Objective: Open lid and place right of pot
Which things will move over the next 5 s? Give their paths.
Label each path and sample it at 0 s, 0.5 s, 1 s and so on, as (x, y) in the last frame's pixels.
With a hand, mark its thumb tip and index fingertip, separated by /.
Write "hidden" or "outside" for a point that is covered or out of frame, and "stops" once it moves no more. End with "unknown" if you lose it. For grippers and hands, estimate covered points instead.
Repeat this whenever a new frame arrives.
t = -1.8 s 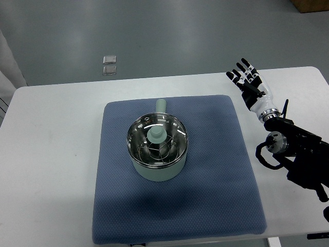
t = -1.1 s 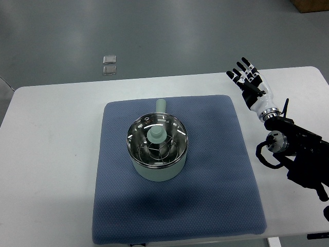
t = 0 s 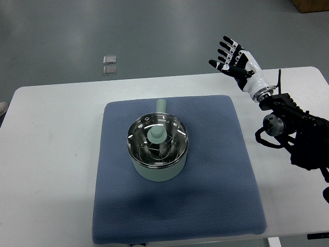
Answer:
white and black robot hand: (210, 62)/(218, 58) (184, 72)/(171, 35) (181, 114)/(143, 100) (179, 130)/(132, 127) (175, 132)/(134, 130) (175, 132)/(138, 131) (180, 134)/(143, 130) (176, 135)/(144, 133) (176, 134)/(144, 133) stops

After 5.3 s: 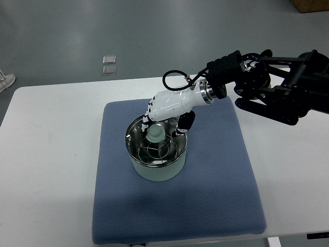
glass lid with green knob: (156, 139) (156, 140) (156, 140) (157, 140) (158, 141) (157, 138) (156, 128) (171, 107) (209, 108) (216, 127) (214, 134)
white and black robot hand: (173, 135)/(143, 131) (174, 134)/(141, 129) (174, 135)/(143, 130) (174, 134)/(145, 131) (169, 134)/(148, 134) (165, 129)/(148, 131) (164, 119)/(148, 120) (179, 99)/(163, 98) (217, 103)/(203, 100) (223, 122)/(209, 119) (223, 131)/(203, 123)

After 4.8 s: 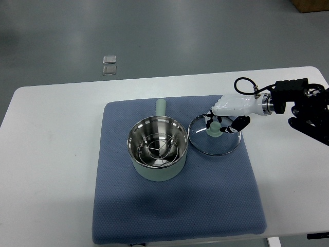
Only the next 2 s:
white and black robot hand: (222, 130)/(208, 127) (225, 133)/(195, 117) (212, 110)/(193, 79) (217, 80)/(223, 68) (227, 77)/(232, 72)

